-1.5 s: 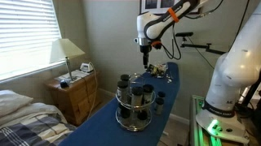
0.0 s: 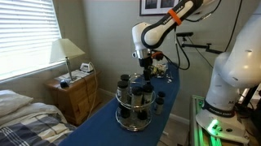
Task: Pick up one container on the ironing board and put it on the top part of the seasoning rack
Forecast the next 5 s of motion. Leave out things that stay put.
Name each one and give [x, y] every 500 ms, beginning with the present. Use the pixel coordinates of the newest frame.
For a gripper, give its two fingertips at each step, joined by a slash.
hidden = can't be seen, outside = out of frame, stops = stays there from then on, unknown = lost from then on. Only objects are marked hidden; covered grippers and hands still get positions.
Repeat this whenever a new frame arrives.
spice jar with black lid: [160, 100] [160, 100] [160, 100] [160, 100] [160, 100] [160, 100] [160, 100] [159, 97] [156, 89] [153, 81] [150, 76]
gripper: [150, 79]/[149, 85] [156, 82]/[154, 88] [158, 86]/[156, 92] [160, 88]/[158, 94] [161, 91]/[160, 96] [162, 91]/[161, 97] [163, 94]/[162, 97] [162, 93]/[161, 96] [158, 85]/[157, 88] [156, 75]/[155, 77] [155, 72]/[154, 75]

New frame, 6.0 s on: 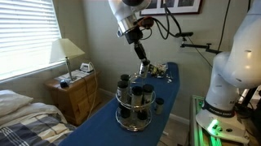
spice jar with black lid: [144, 69] [141, 71] [139, 74] [139, 76] [139, 78] [139, 79] [139, 80] [139, 81] stops
gripper: [147, 63]/[146, 65] [143, 64]/[143, 66] [141, 68]/[142, 70] [141, 70]/[142, 72] [141, 71]/[142, 74] [141, 73]/[142, 75] [141, 74]/[142, 76] [141, 74]/[142, 77] [140, 72]/[141, 76] [139, 69]/[141, 74] [139, 59]/[142, 64]

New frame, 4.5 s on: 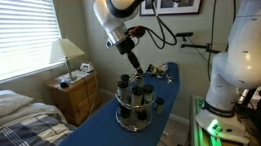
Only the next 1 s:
gripper: [139, 69]/[141, 73] [138, 58]/[141, 63] [129, 46]/[132, 52]

